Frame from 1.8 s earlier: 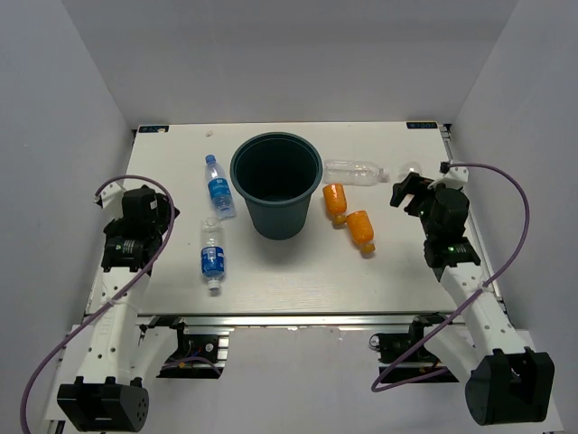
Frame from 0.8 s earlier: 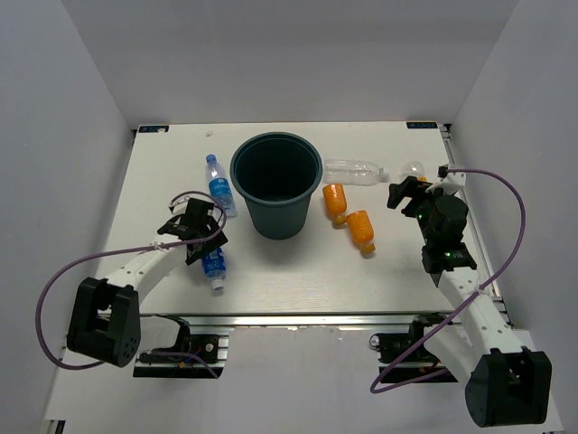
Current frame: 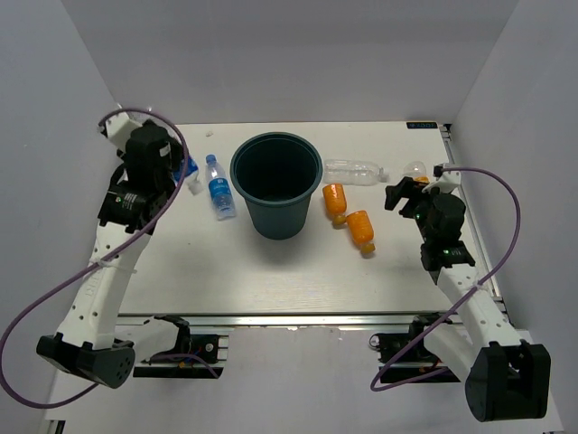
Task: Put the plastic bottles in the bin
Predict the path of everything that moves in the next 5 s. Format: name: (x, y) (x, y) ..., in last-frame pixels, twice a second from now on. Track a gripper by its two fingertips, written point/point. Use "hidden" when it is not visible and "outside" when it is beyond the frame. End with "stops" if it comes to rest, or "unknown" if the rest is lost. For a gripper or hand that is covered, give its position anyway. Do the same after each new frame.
blue-label bottle with white cap: (178, 160) (260, 173) (275, 186) (273, 194) stops
blue-label bottle with blue cap: (219, 188) (219, 188) (219, 188) (219, 188) (219, 188) (219, 188) (219, 188) (219, 188) (218, 186) (208, 181) (214, 101)
orange bottle: (361, 231) (361, 231) (361, 231) (361, 233) (347, 216) (298, 151) (287, 163) (288, 179) stops
robot's left gripper: (162, 153)/(176, 140) (246, 132)/(272, 123) (244, 133)/(274, 124) (173, 167)/(197, 149) (162, 194)/(182, 174) (169, 198)/(189, 180) (170, 197)/(191, 179) (188, 195)/(206, 178) (208, 194)/(229, 181) (203, 185)/(212, 180) (215, 108)/(226, 106)
robot's right gripper: (388, 186)/(416, 191) (366, 195)/(391, 192) (355, 206)/(378, 202) (347, 220)/(371, 218) (357, 218)/(375, 218) (304, 136)/(319, 123) (271, 151)/(293, 133) (335, 178)/(365, 170) (366, 190)/(396, 189) stops

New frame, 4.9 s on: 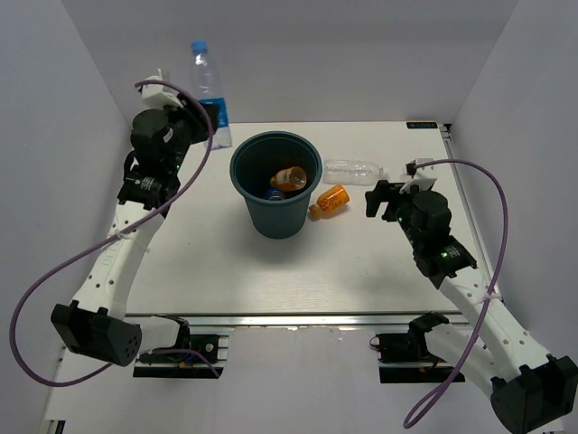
blue-label bottle with blue cap: (210, 97) (251, 133) (282, 164) (271, 169) stops
orange bottle: (330, 200) (330, 200) (330, 200) (329, 200) (331, 201) (339, 182) (321, 140) (295, 162) stops
clear bottle with yellow cap: (417, 184) (417, 184) (417, 184) (417, 184) (417, 184) (417, 184) (417, 184) (417, 184) (417, 184) (418, 184) (399, 163)
robot's left gripper: (208, 110)/(219, 107) (260, 134)/(287, 136) (232, 127)/(262, 124) (158, 180)/(181, 161) (159, 194)/(181, 174) (161, 196)/(182, 176) (165, 196)/(186, 177) (165, 195)/(187, 177) (166, 197)/(188, 179) stops
robot's right gripper: (367, 192)/(397, 191) (365, 195)/(395, 195) (347, 201)/(373, 204) (332, 195)/(354, 206) (323, 190)/(342, 205) (335, 194)/(353, 202) (302, 117)/(323, 110) (291, 147)/(317, 134) (411, 147)/(441, 146) (408, 182)/(433, 182) (410, 169)/(426, 170)

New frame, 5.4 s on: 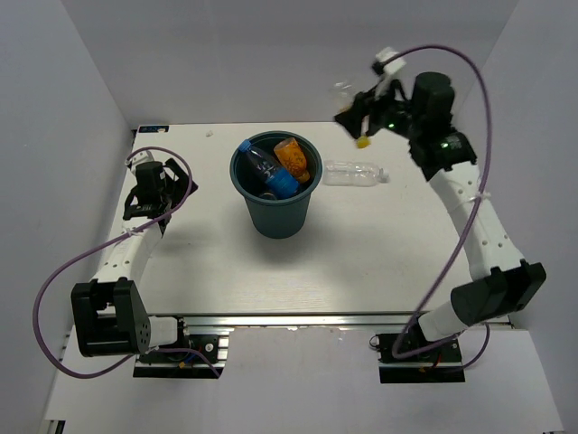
clear bottle with yellow cap: (350, 114) (285, 158) (266, 187) (266, 184) (266, 184) (266, 184) (266, 184) (266, 184) (266, 186) (263, 186) (254, 178)
clear unlabelled bottle: (355, 173) (355, 173) (355, 173) (355, 173) (355, 173) (354, 175) (360, 134) (326, 117) (284, 138) (283, 162) (275, 159)
robot's left gripper: (169, 199)/(191, 182) (171, 201)/(193, 185) (168, 200)/(191, 184) (165, 201)/(188, 184) (164, 204)/(187, 188) (166, 207)/(189, 191) (167, 209)/(190, 193) (170, 207)/(193, 191) stops
robot's right gripper: (337, 116)/(353, 104) (252, 173)/(257, 157) (253, 180)/(261, 154) (312, 130)/(330, 106) (344, 158)/(359, 139) (340, 187)/(351, 169) (342, 159)/(353, 149) (330, 68)/(343, 52) (261, 144)/(267, 133) (268, 169)/(274, 159) (261, 171)/(273, 154)

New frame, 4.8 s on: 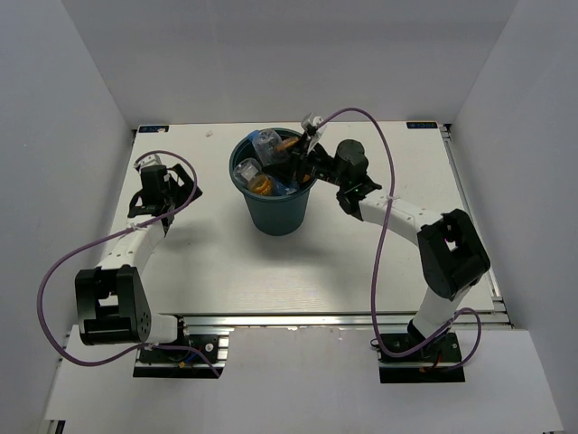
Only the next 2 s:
robot's left gripper: (174, 204)/(197, 188) (174, 204)/(197, 188) (174, 203)/(196, 187) (167, 203)/(190, 187) (162, 212)/(183, 192)
robot's right gripper: (263, 167)/(271, 155) (261, 167)/(274, 148) (263, 139)/(278, 116) (349, 170)/(373, 165) (355, 192)/(380, 192)

